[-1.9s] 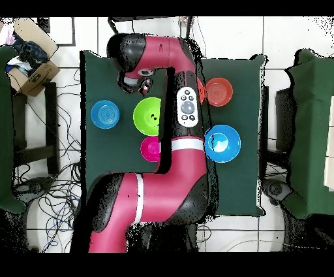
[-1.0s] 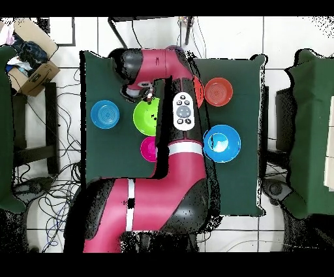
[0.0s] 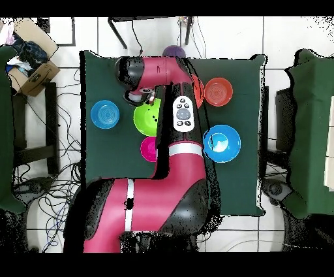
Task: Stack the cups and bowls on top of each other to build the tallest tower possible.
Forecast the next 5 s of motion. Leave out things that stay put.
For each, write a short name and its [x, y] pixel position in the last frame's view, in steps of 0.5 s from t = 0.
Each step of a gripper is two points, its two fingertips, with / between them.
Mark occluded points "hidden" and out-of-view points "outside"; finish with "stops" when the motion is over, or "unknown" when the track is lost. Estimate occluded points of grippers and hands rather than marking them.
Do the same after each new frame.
green bowl: [153, 117] [153, 118] [158, 115] [159, 114] [162, 113] [164, 114] [165, 113] [166, 117] [165, 124] [162, 130] [158, 147]
large orange bowl: [184, 93] [184, 93] [186, 88] stops
gripper: [141, 101]/[151, 102] [142, 102]/[149, 103] [145, 103]/[145, 103] [145, 102]/[145, 102] [145, 106]/[145, 106] [145, 112]/[145, 112] [147, 109]/[148, 109] [148, 114]/[148, 114] [147, 123]/[147, 123] [145, 125]/[145, 125] [138, 146]/[138, 146]

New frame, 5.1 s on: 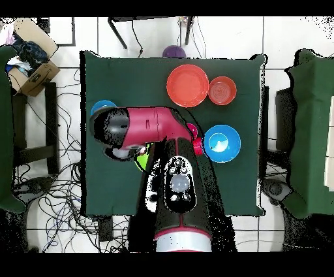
green bowl: [157, 151] [154, 157] [153, 157] [154, 155] [156, 154] [158, 153] [160, 151] [160, 150] [159, 150] [155, 150] [154, 150]
gripper: [137, 150]/[137, 150] [132, 158]/[132, 158] [132, 155]/[132, 155] [133, 152]/[134, 152] [136, 153]/[137, 153] [140, 150]/[140, 150] [141, 147]/[142, 147] [142, 147]/[142, 147] [139, 146]/[149, 148] [138, 143]/[148, 145] [135, 138]/[146, 140]

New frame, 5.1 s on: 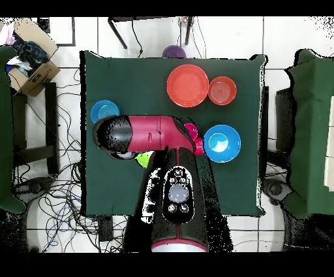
gripper: [135, 137]/[146, 140] [134, 122]/[146, 125] [140, 99]/[152, 102] [147, 82]/[158, 86] [156, 62]/[168, 66] [159, 46]/[171, 50] [157, 39]/[169, 43] [160, 40]/[171, 42] [163, 43]/[175, 45] [163, 50]/[174, 52] [165, 57]/[175, 59]

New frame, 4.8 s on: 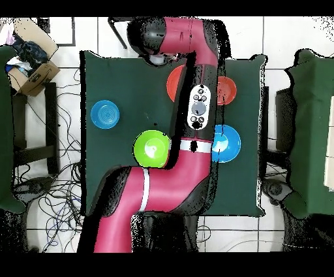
large orange bowl: [187, 86] [187, 86] [187, 86] [187, 86] [187, 86] [188, 86] [190, 88] [193, 89] [195, 87] [195, 83] [188, 84]
small orange bowl: [222, 90] [222, 90] [222, 90] [222, 90] [222, 90] [222, 90] [223, 90] [227, 91] [229, 92] stops
gripper: [163, 55]/[174, 56] [168, 59]/[178, 61] [172, 63]/[182, 64] [170, 70]/[180, 71] [165, 79]/[174, 80] [164, 86]/[174, 86] [170, 91]/[179, 91] [174, 92]/[180, 92] [178, 87]/[178, 87] [175, 78]/[175, 78] [169, 84]/[169, 84]

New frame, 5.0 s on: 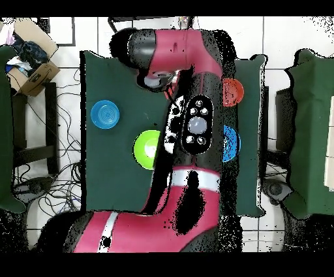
large orange bowl: [188, 84] [167, 108] [156, 133] [159, 142] [164, 144] [160, 151] [156, 153] [154, 154] stops
gripper: [169, 84]/[169, 84] [146, 112]/[146, 112] [132, 130]/[132, 130] [138, 138]/[138, 138] [145, 141]/[145, 141] [142, 150]/[142, 150] [139, 151]/[139, 151] [138, 153]/[138, 153] [137, 154]/[139, 154] [134, 154]/[143, 157] [134, 153]/[143, 156]

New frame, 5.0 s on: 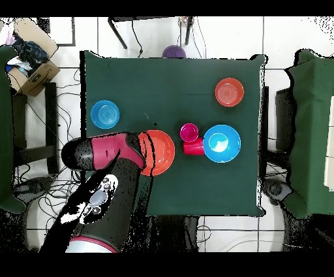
large orange bowl: [152, 153] [153, 151] [156, 147] [157, 145] hidden hidden [152, 147] stops
gripper: [134, 153]/[143, 156] [136, 148]/[146, 152] [142, 143]/[151, 147] [141, 135]/[150, 139] [135, 129]/[145, 133] [130, 124]/[141, 129] [127, 120]/[138, 125] [137, 95]/[148, 101] [167, 66]/[178, 73] [185, 56]/[196, 64] [196, 66]/[208, 71]

